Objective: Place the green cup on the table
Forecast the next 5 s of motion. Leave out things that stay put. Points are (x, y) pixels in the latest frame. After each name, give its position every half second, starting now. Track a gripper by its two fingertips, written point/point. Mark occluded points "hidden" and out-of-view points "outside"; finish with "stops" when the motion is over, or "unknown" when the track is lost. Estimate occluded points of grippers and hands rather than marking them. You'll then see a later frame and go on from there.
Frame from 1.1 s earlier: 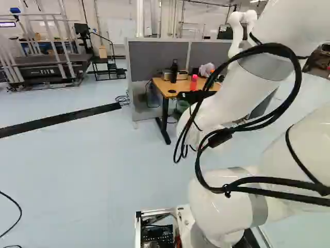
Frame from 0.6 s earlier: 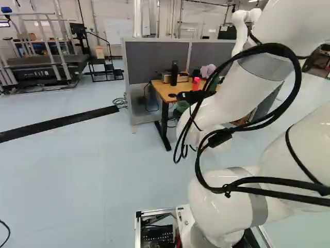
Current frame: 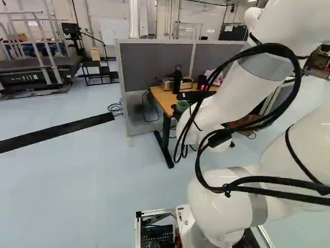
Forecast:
green cup: (183, 111) (184, 109) (185, 98) (185, 90) hidden hidden hidden hidden hidden hidden hidden
black robot gripper: (175, 110)/(191, 110) (176, 109)/(191, 109) (178, 100)/(192, 99) (179, 92)/(192, 91) (178, 87)/(190, 87) (177, 85)/(188, 84) (175, 85)/(186, 84) (173, 87)/(184, 86) (172, 90)/(182, 89) (171, 92)/(182, 92) (169, 93)/(184, 92)

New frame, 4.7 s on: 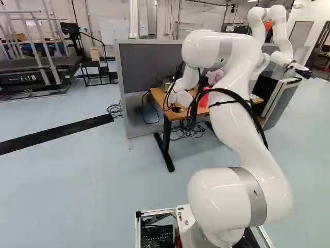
black robot gripper: (171, 93)/(181, 92) (168, 92)/(185, 92) (167, 91)/(186, 91) (167, 92)/(187, 91) (167, 93)/(187, 92) (167, 95)/(188, 95) (168, 99)/(190, 98) (168, 100)/(191, 99) (168, 103)/(192, 102) (169, 107)/(194, 106) (170, 111)/(196, 110)

